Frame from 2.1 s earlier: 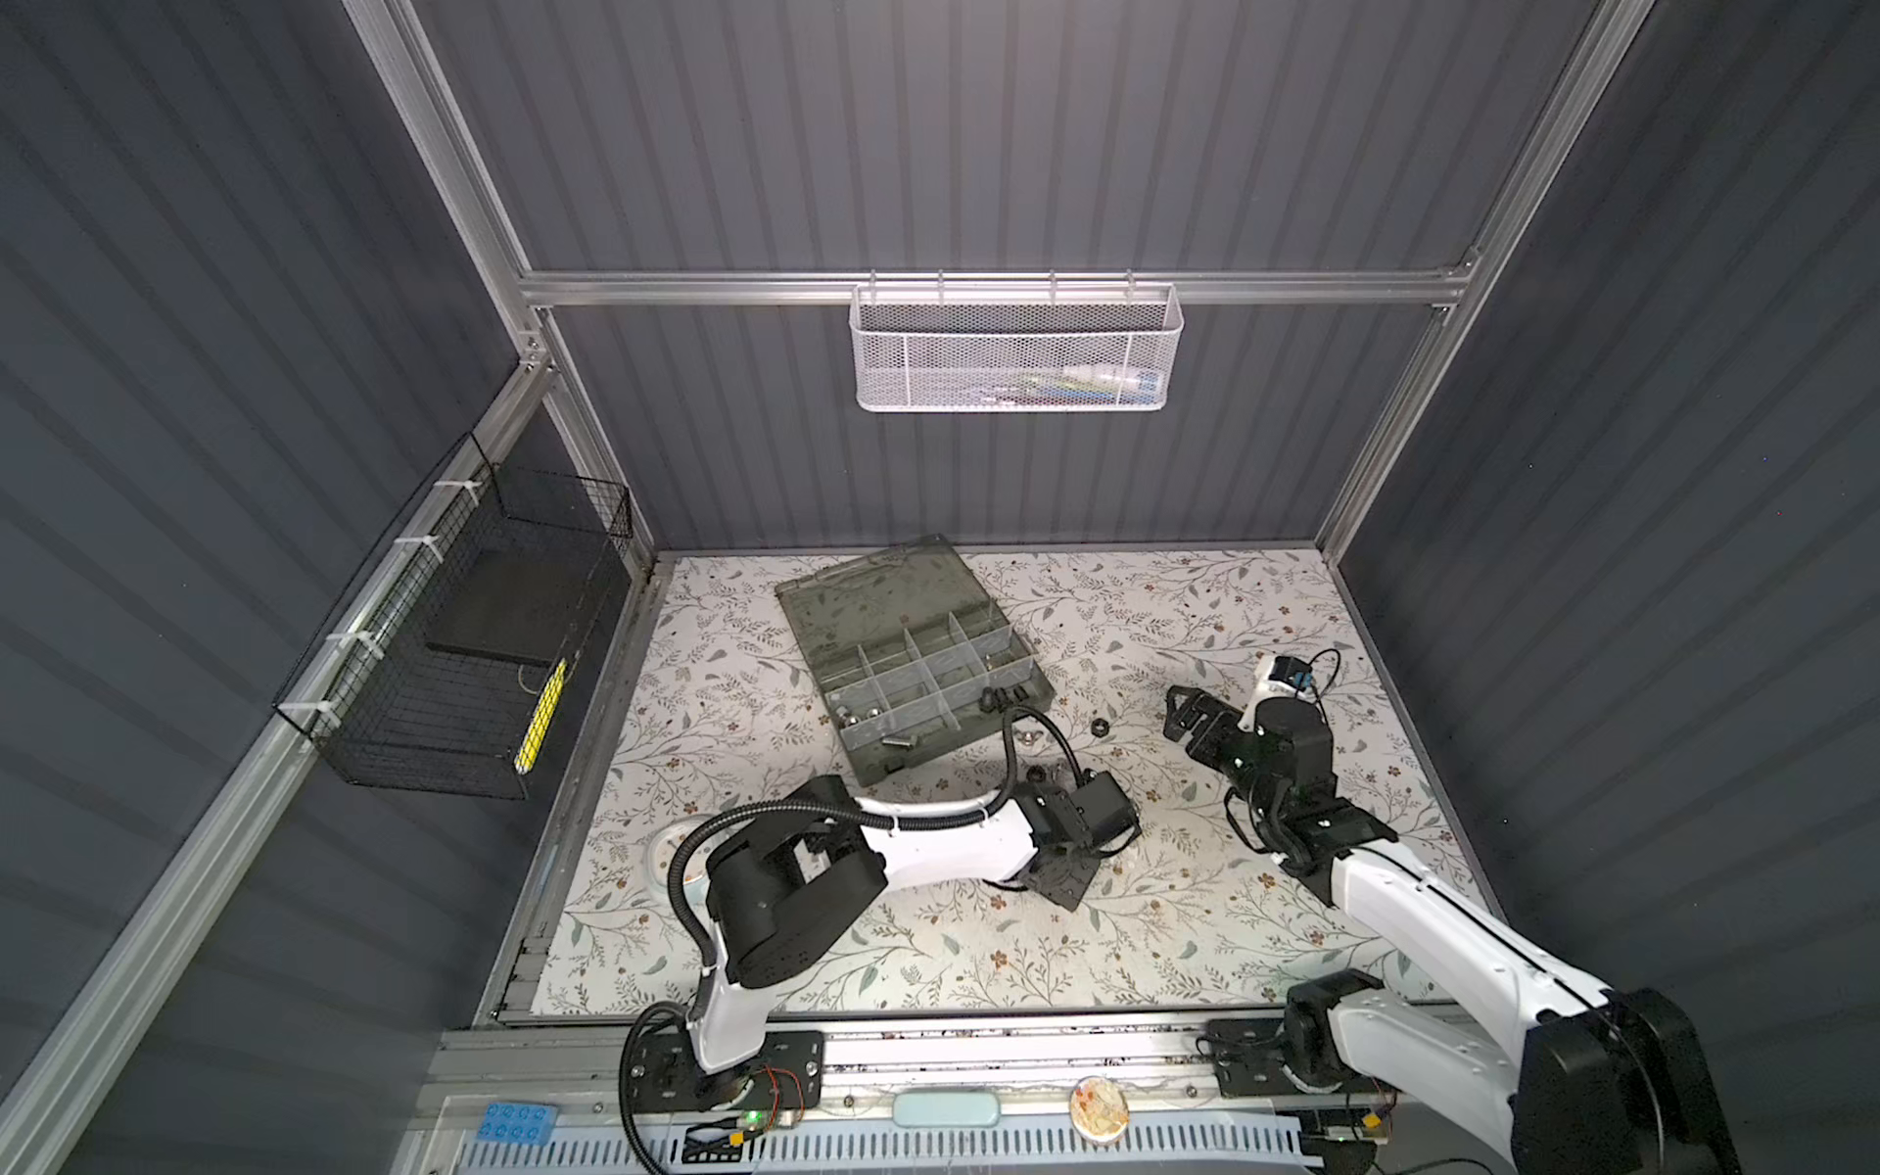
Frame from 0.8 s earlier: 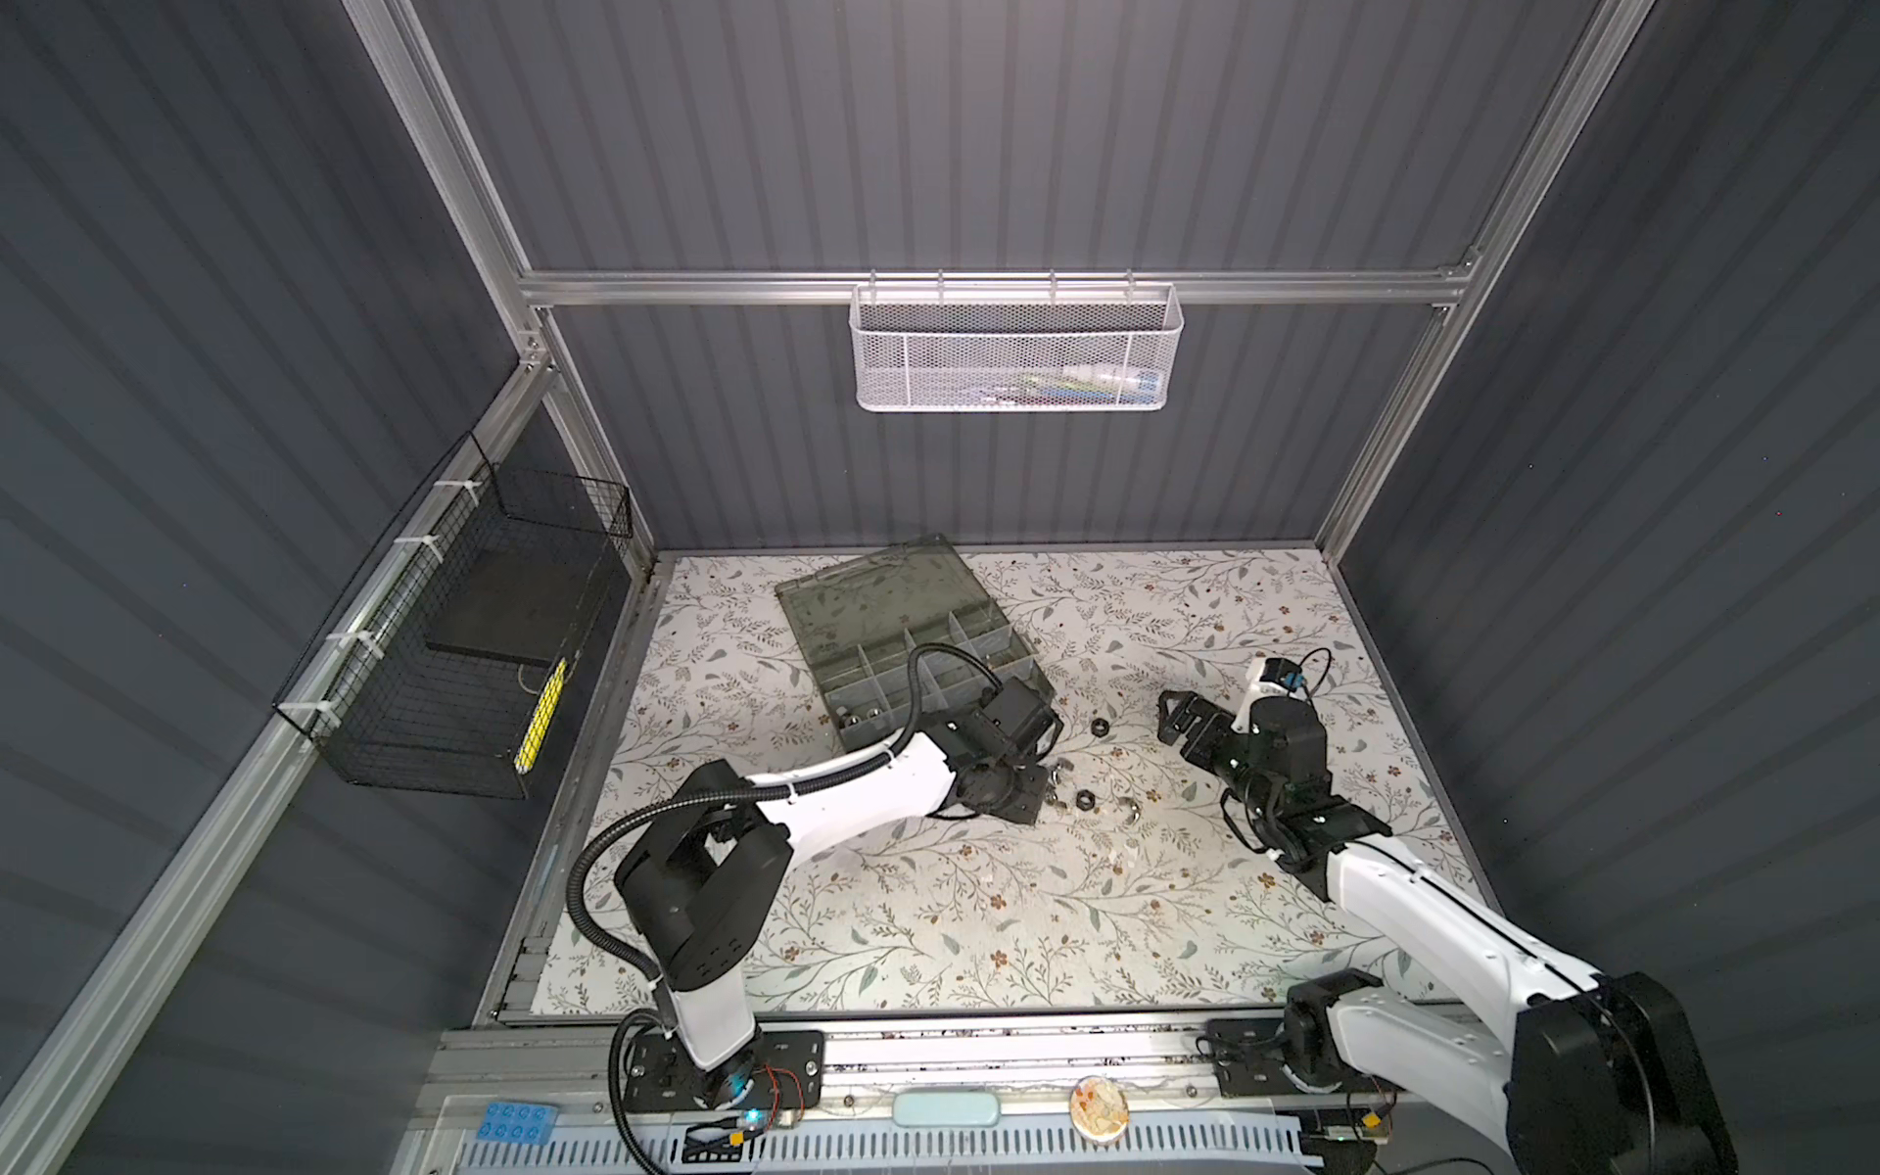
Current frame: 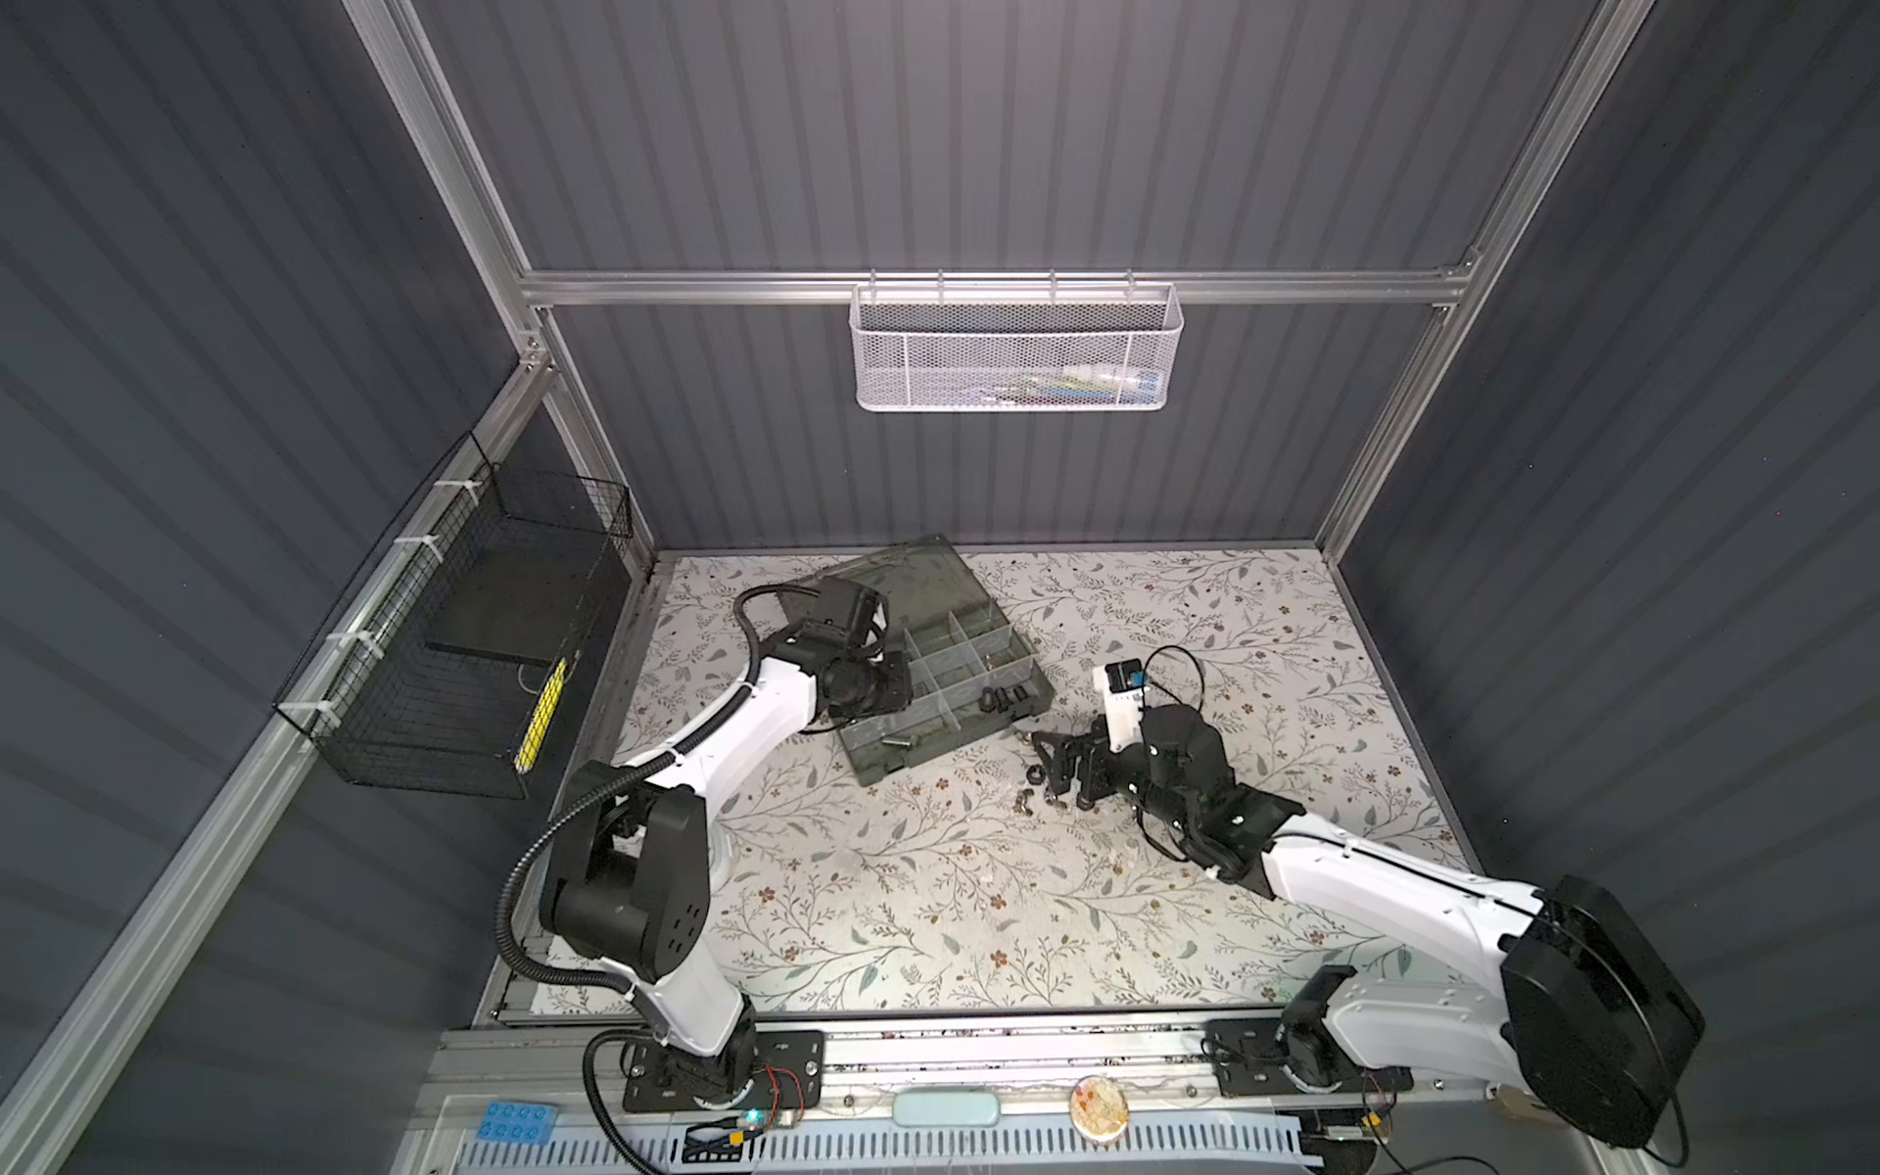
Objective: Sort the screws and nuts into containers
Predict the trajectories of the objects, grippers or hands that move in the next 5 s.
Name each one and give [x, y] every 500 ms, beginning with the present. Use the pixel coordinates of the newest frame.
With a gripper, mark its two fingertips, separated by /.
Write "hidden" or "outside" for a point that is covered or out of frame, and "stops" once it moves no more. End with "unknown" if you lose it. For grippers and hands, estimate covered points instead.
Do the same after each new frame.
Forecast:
left gripper: [893, 699]/[899, 690] [872, 689]/[878, 680] [858, 690]/[864, 681] [866, 699]/[874, 688] [890, 687]/[881, 661] [908, 655]/[887, 626] [981, 714]/[972, 684] [970, 749]/[975, 714] [960, 783]/[978, 743] [958, 790]/[978, 749] [946, 784]/[963, 743]
right gripper: [1052, 787]/[1034, 737] [1035, 804]/[1011, 754] [1028, 811]/[1002, 758] [1032, 807]/[1006, 754] [1034, 799]/[1010, 746] [1040, 793]/[1019, 740] [1101, 720]/[1099, 679] [1096, 728]/[1093, 691] [1091, 736]/[1088, 703] [1090, 735]/[1087, 713] [1090, 734]/[1087, 720]

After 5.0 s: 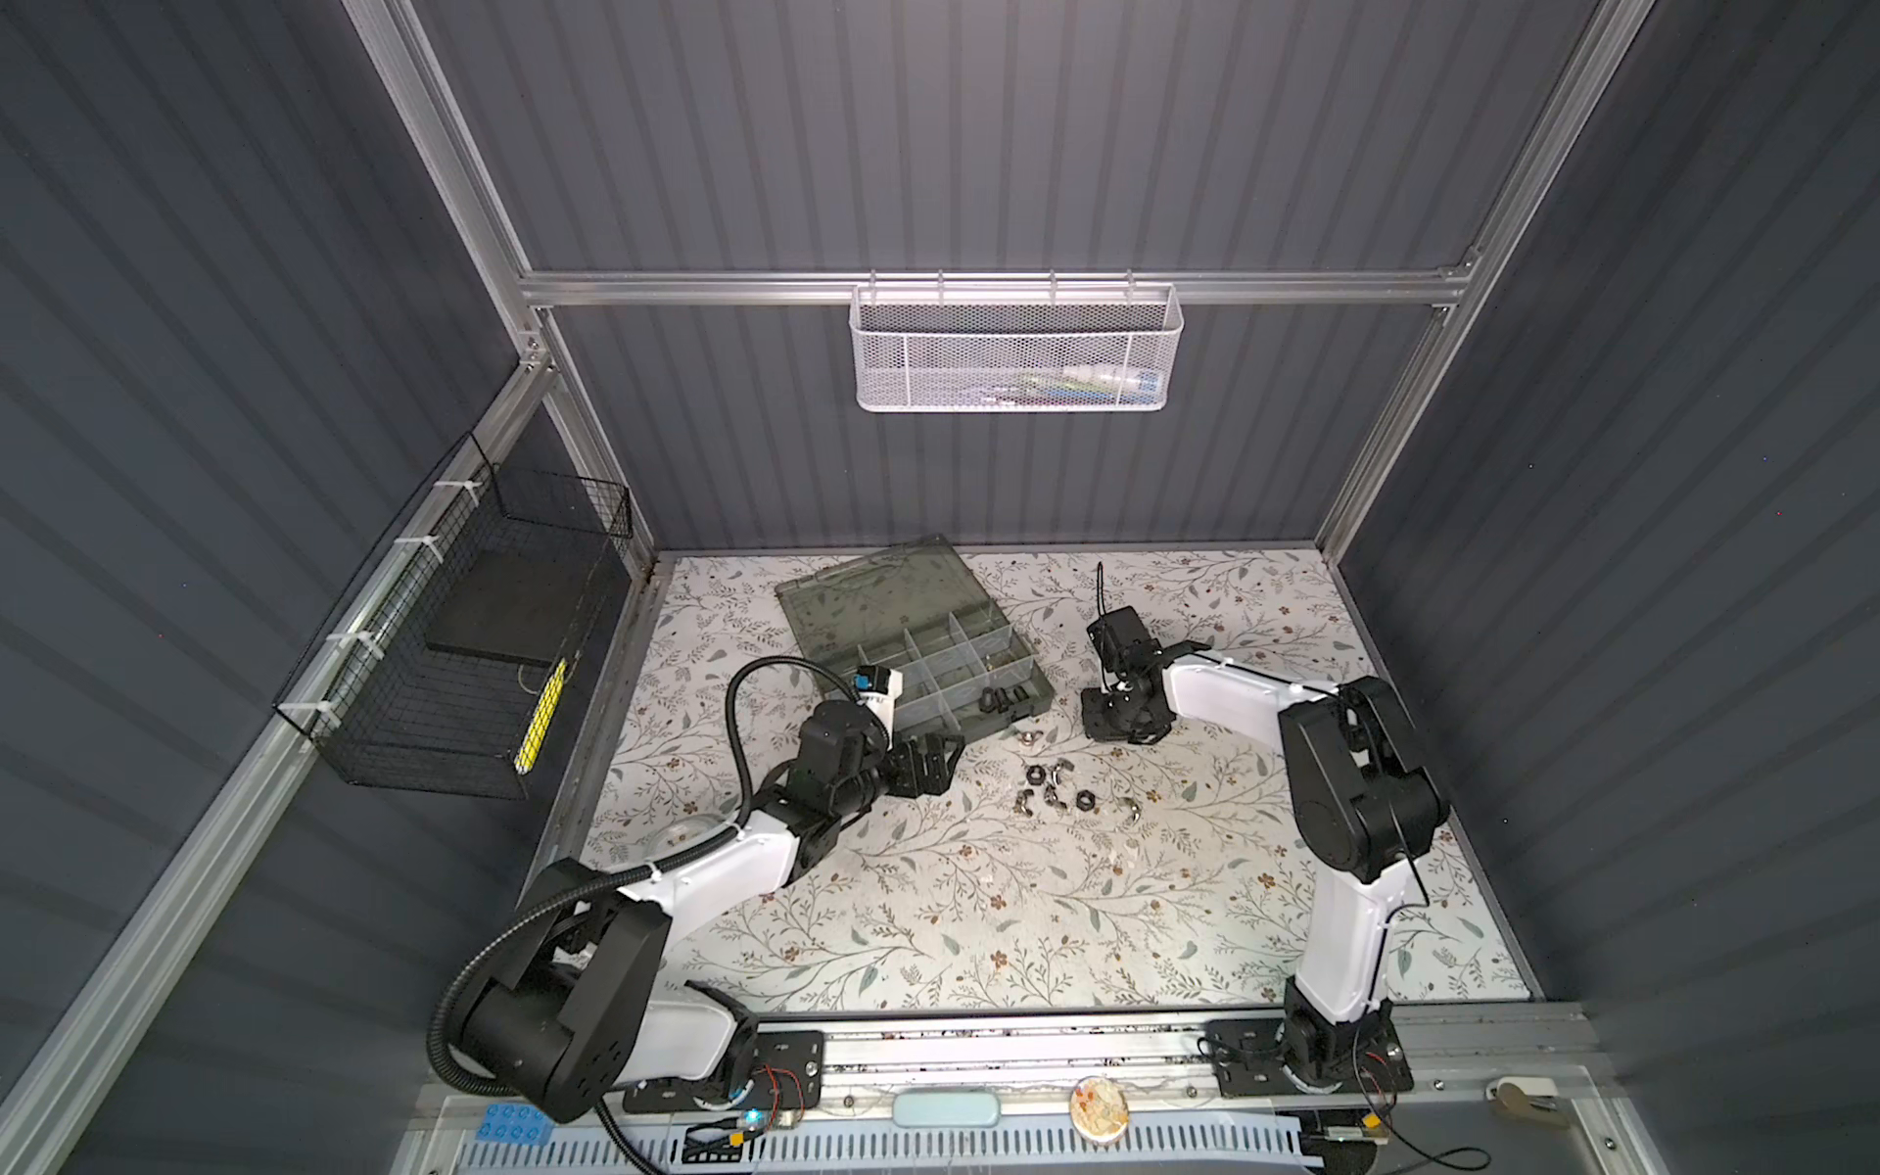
left gripper: [946, 784]/[963, 743] [931, 773]/[937, 728] [908, 764]/[913, 720] [910, 764]/[915, 723] [911, 764]/[918, 726] [913, 764]/[922, 726] [925, 770]/[936, 731] [945, 786]/[962, 746] [965, 802]/[988, 761] stops
right gripper: [1090, 734]/[1087, 720] [1025, 670]/[1022, 655] [958, 646]/[955, 632] [954, 663]/[951, 648] [952, 675]/[948, 657] [947, 672]/[942, 644] [960, 684]/[957, 652] [1011, 743]/[1008, 709] [1062, 802]/[1059, 767] [1069, 809]/[1066, 782] [1064, 803]/[1061, 786]

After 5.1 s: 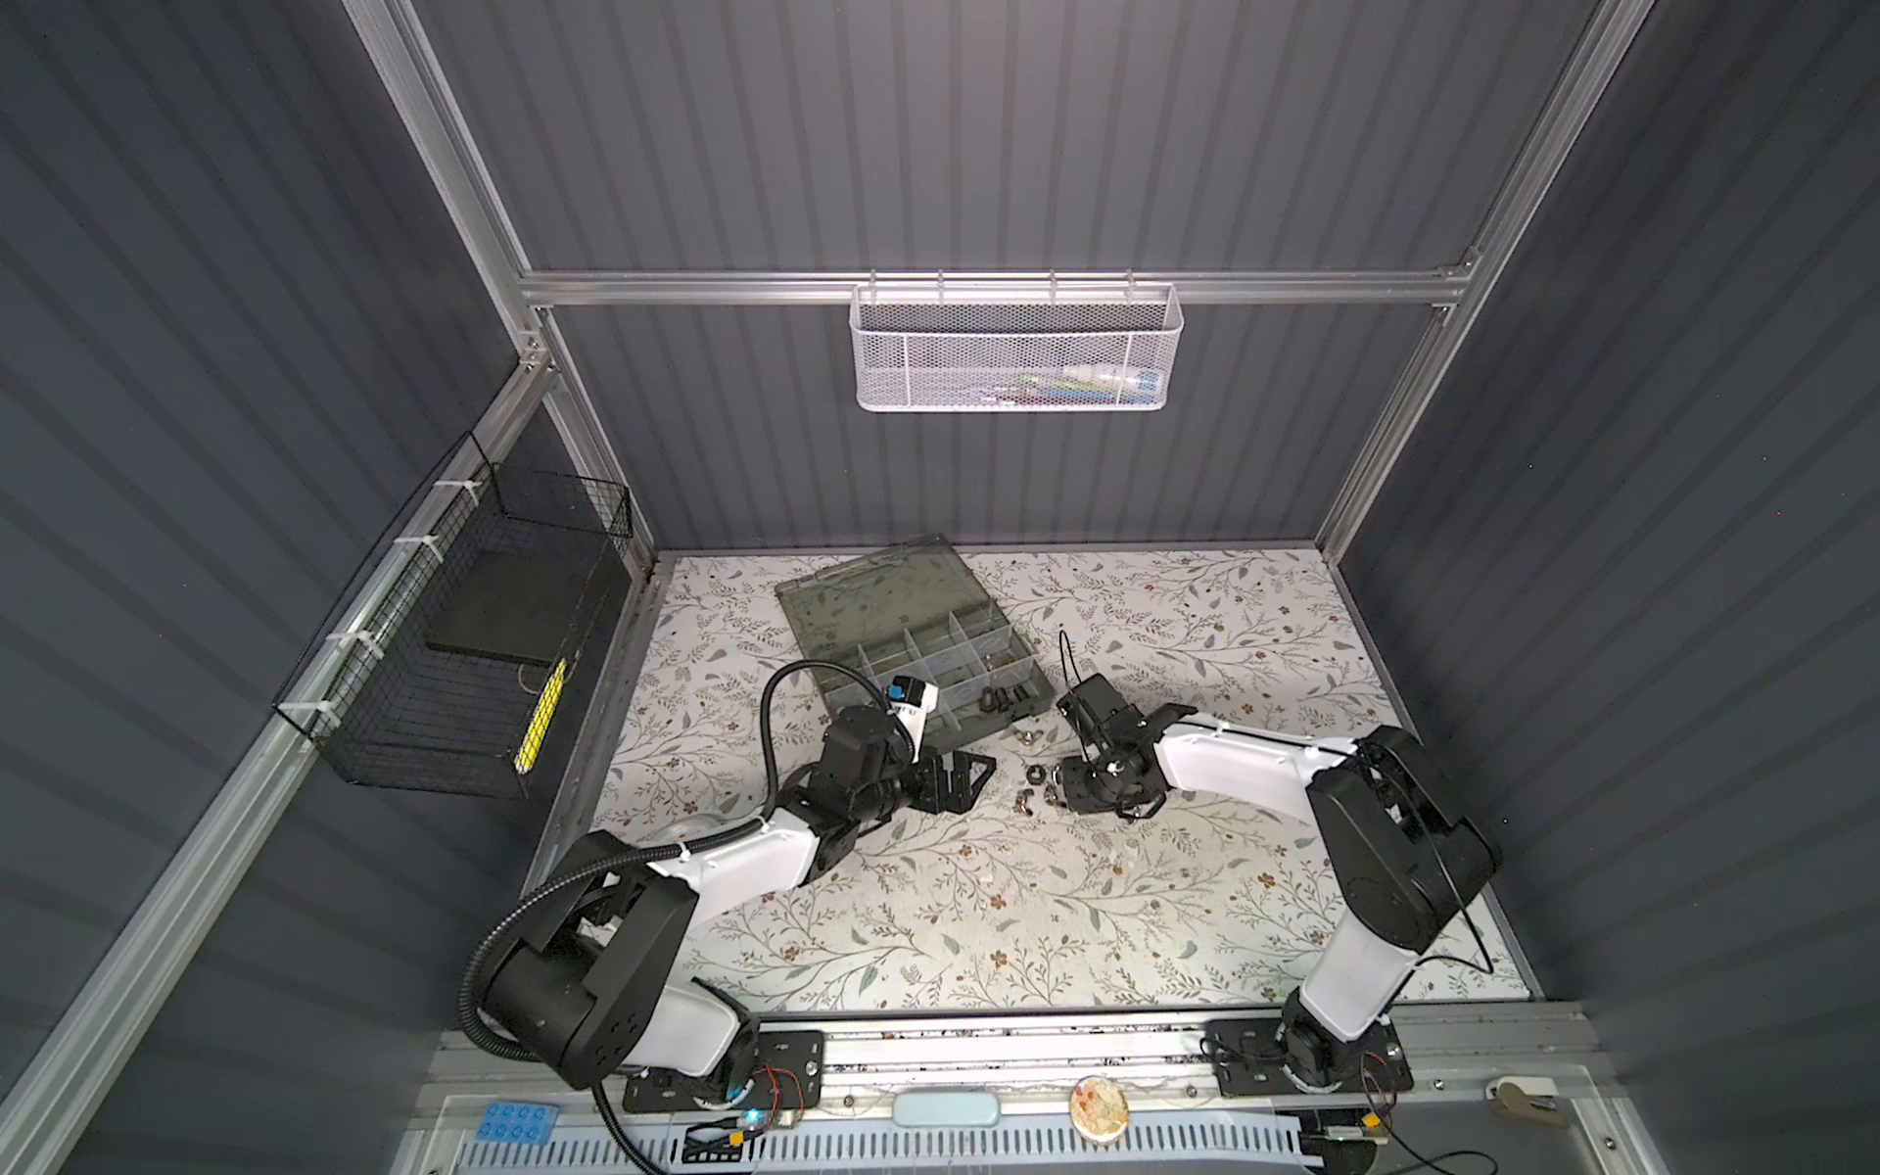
left gripper: [969, 805]/[996, 761] [967, 802]/[990, 758] [955, 790]/[972, 743] [938, 785]/[945, 738] [931, 787]/[934, 737] [931, 789]/[936, 740] [931, 790]/[937, 743] [943, 795]/[954, 750] [956, 805]/[977, 757] stops
right gripper: [1063, 802]/[1061, 787] [1069, 781]/[1066, 767] [1034, 711]/[1031, 696] [973, 656]/[970, 641] [949, 652]/[946, 637] [946, 656]/[947, 636] [943, 661]/[949, 635] [955, 644]/[965, 611] [1016, 705]/[1018, 668] [1034, 760]/[1033, 726] [1026, 781]/[1023, 756]

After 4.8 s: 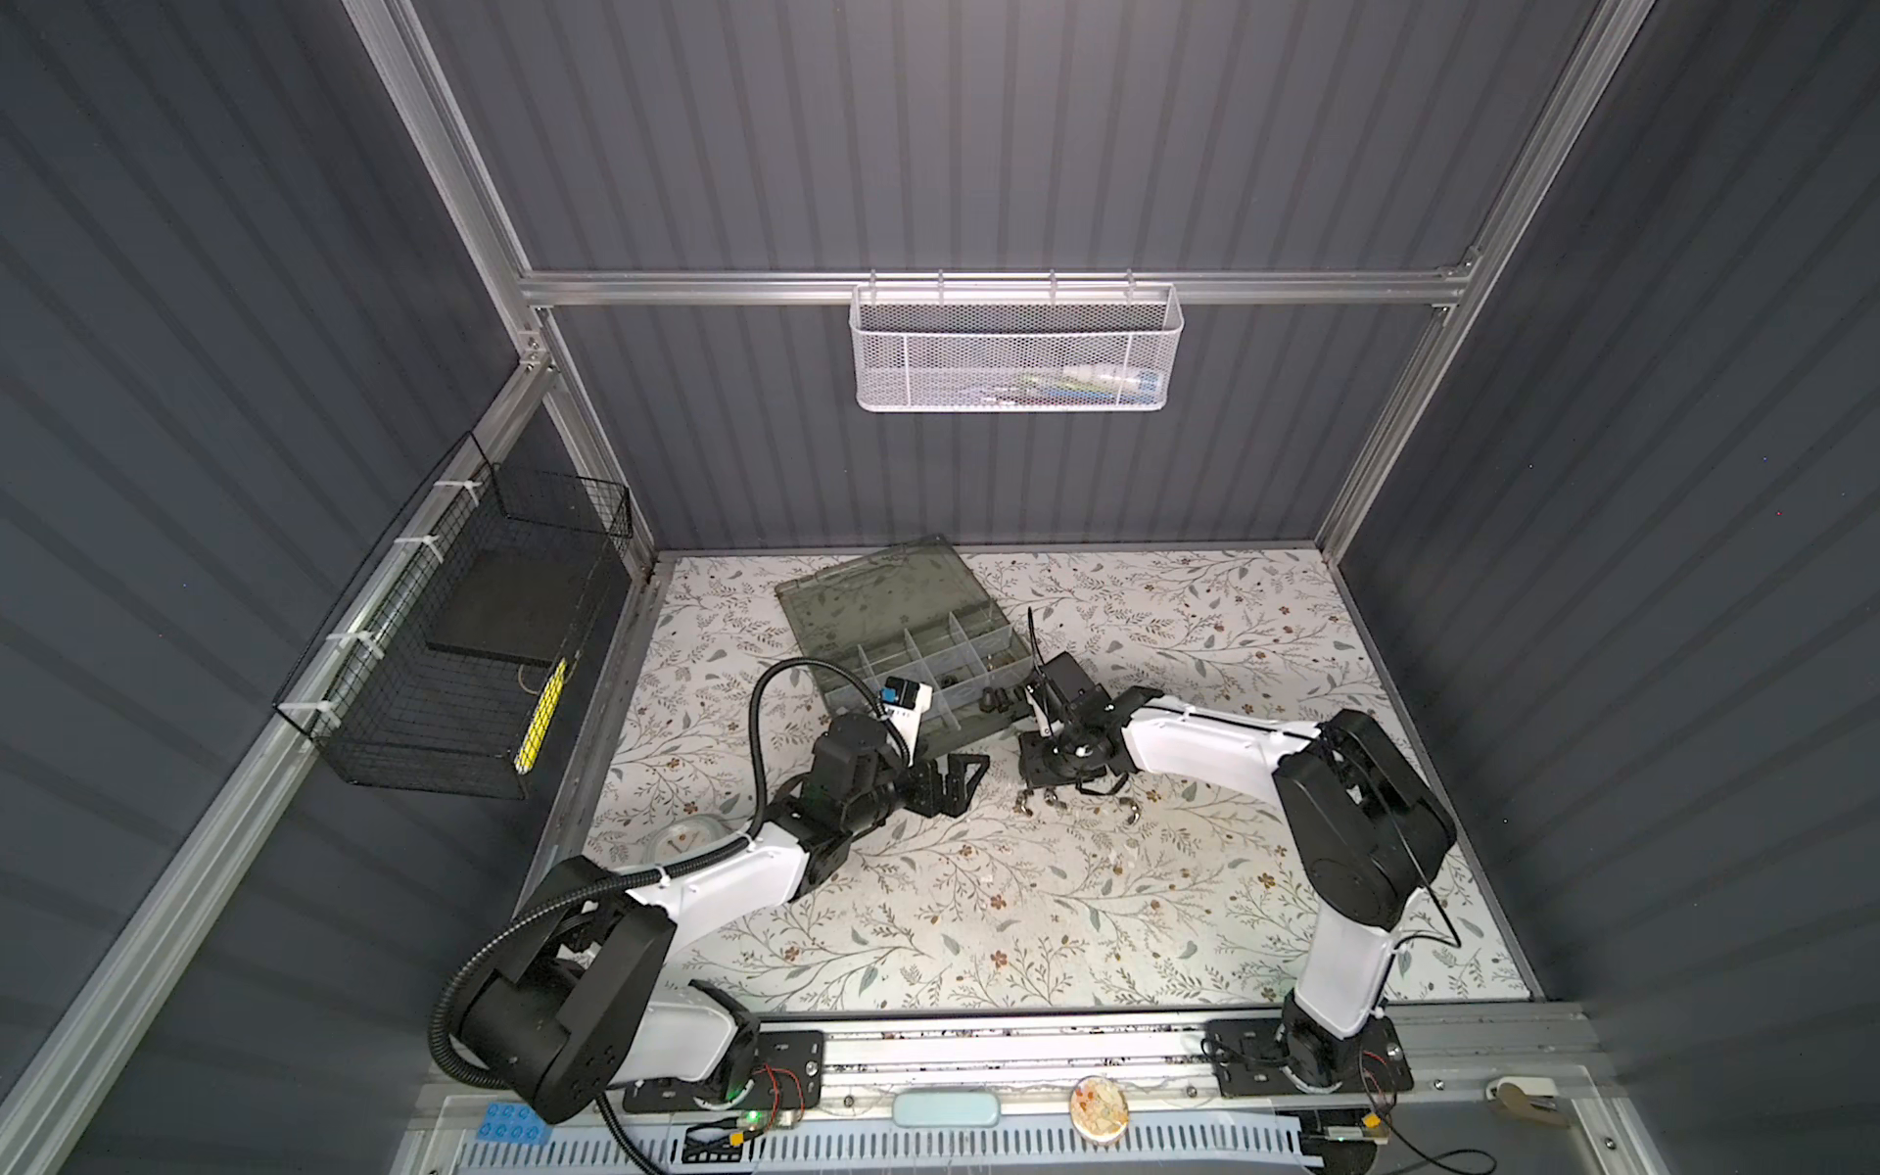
left gripper: [963, 811]/[990, 761] [963, 811]/[990, 761] [963, 811]/[990, 761] [963, 811]/[990, 761] [961, 809]/[986, 759] [939, 791]/[955, 743] [919, 775]/[927, 728] [916, 775]/[925, 728] [919, 778]/[928, 731] [922, 781]/[930, 734] [940, 795]/[954, 747]
right gripper: [1025, 781]/[1022, 752] [1028, 781]/[1025, 761] [1054, 786]/[1051, 768] [1081, 787]/[1078, 770] [1070, 766]/[1069, 750] [1028, 710]/[1028, 697] [985, 656]/[985, 644] [959, 639]/[959, 628] [958, 646]/[960, 634] [955, 646]/[963, 628] [989, 666]/[1000, 643]

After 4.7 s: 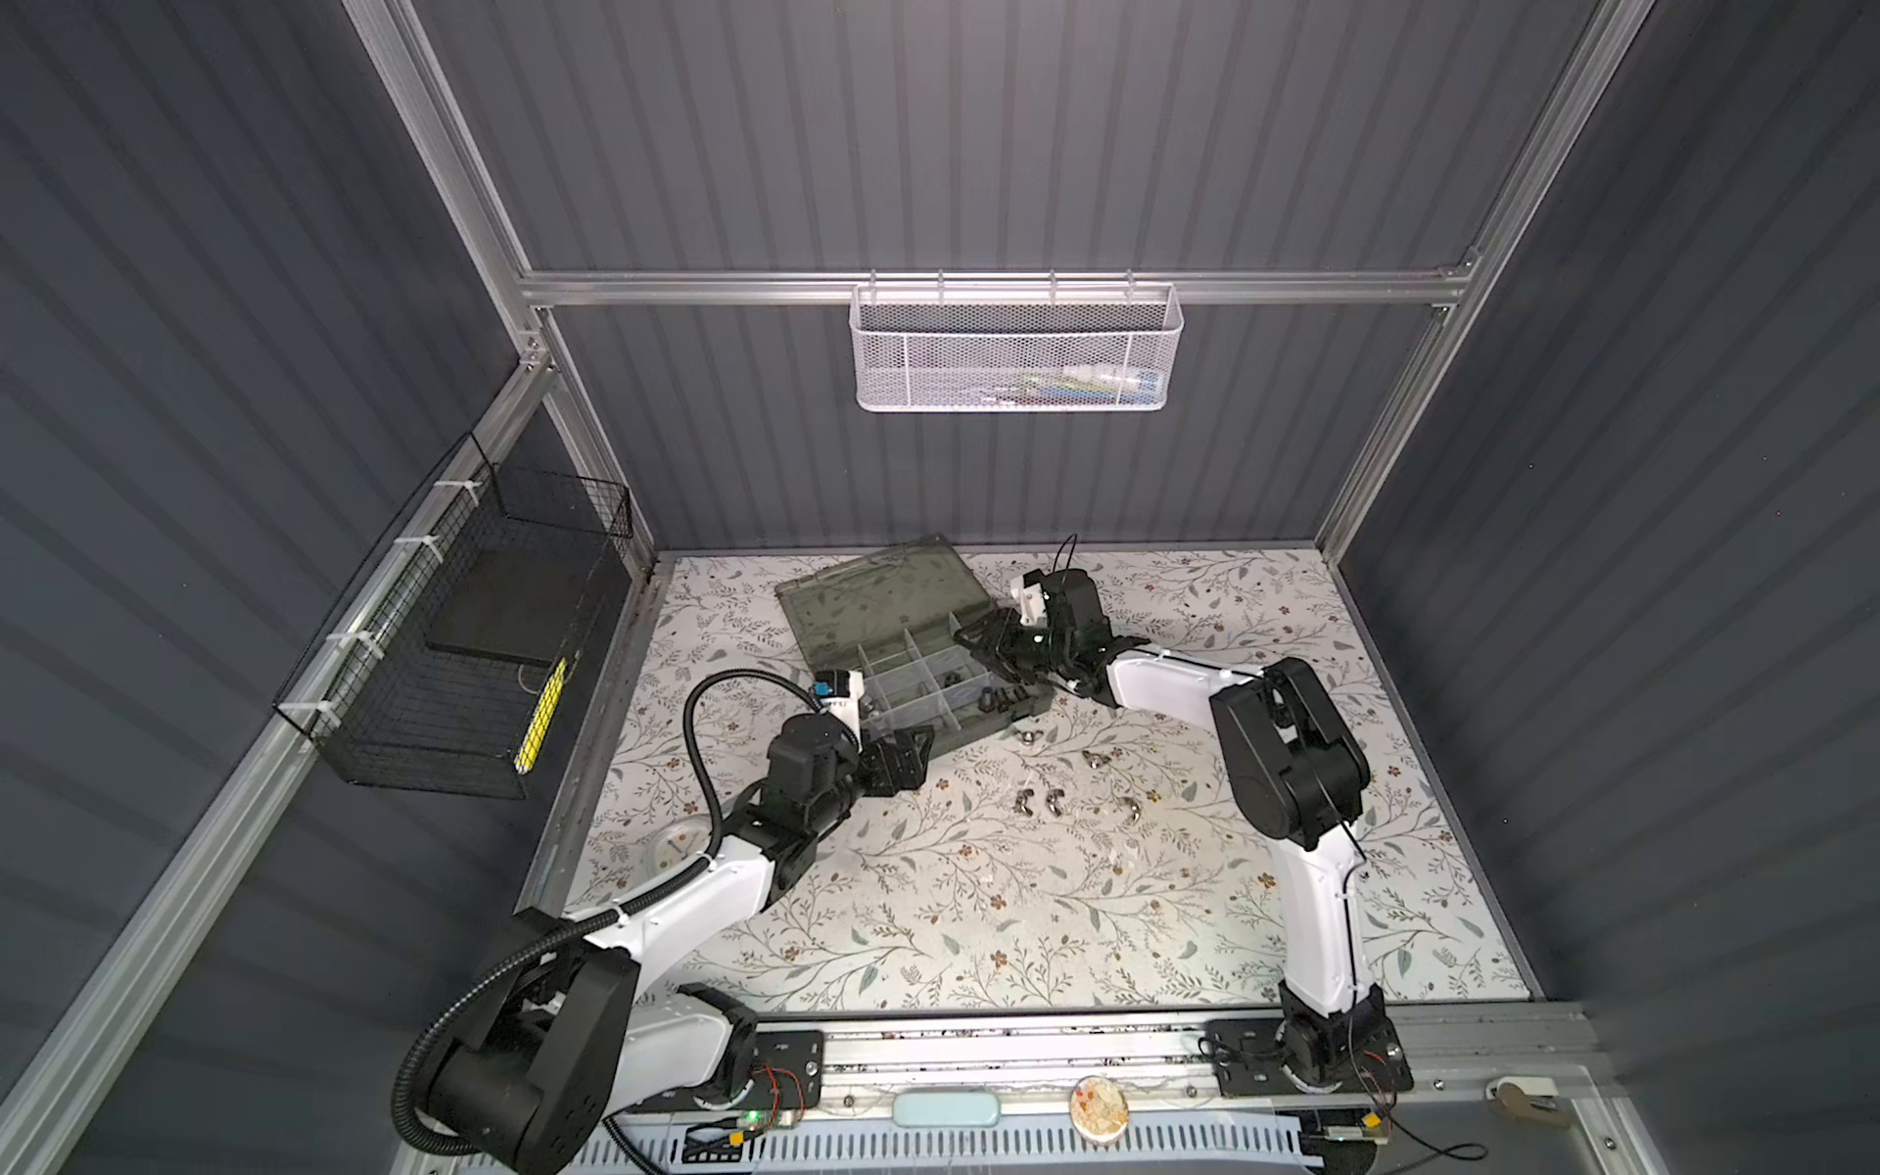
left gripper: [922, 781]/[931, 734] [949, 802]/[965, 753] [975, 822]/[999, 772] [1011, 856]/[1040, 806] [1018, 865]/[1048, 815] [1016, 864]/[1046, 811] [1016, 864]/[1046, 811] [1016, 861]/[1043, 808] [989, 834]/[1011, 781] [945, 799]/[957, 748] [891, 770]/[897, 728]
right gripper: [955, 646]/[963, 626] [1006, 676]/[1019, 652] [1058, 707]/[1074, 679] [1096, 769]/[1110, 736] [1115, 804]/[1124, 771] [1127, 816]/[1131, 788] [1125, 812]/[1128, 795] [1123, 811]/[1125, 799] [1095, 785]/[1098, 775] [1060, 756]/[1063, 747] [1001, 696]/[1004, 687]

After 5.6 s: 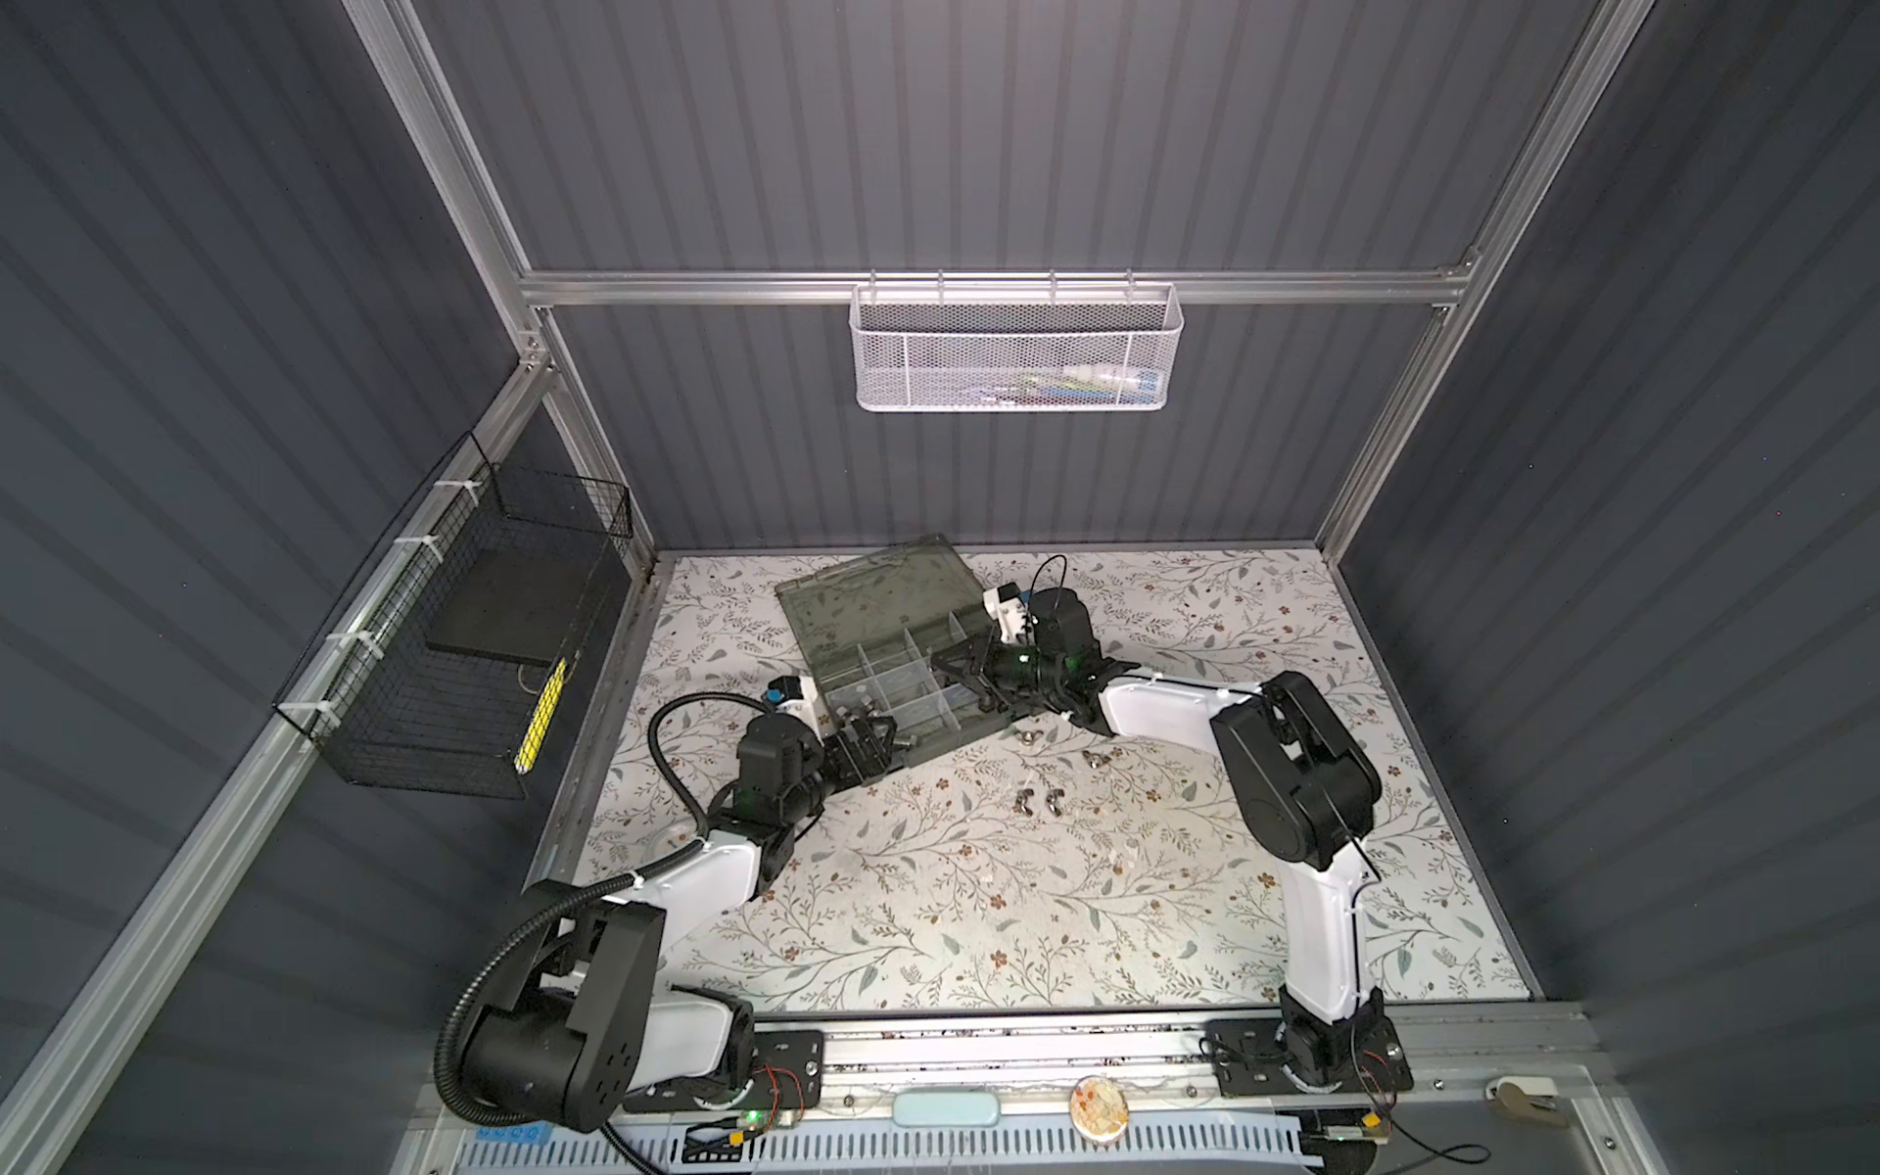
left gripper: [887, 764]/[893, 723] [887, 764]/[893, 723] [887, 764]/[893, 723] [890, 764]/[895, 723] [901, 771]/[909, 728] [934, 793]/[950, 749] [986, 822]/[1010, 778] [1001, 831]/[1028, 787] stops
right gripper: [934, 664]/[937, 655] [921, 671]/[924, 662] [916, 681]/[920, 670] [915, 674]/[928, 656] [924, 657]/[949, 633] [973, 669]/[998, 641] [1056, 733]/[1077, 702] [1079, 757]/[1093, 724] [1082, 756]/[1093, 732] [1074, 760]/[1080, 746] [1070, 756]/[1076, 744]

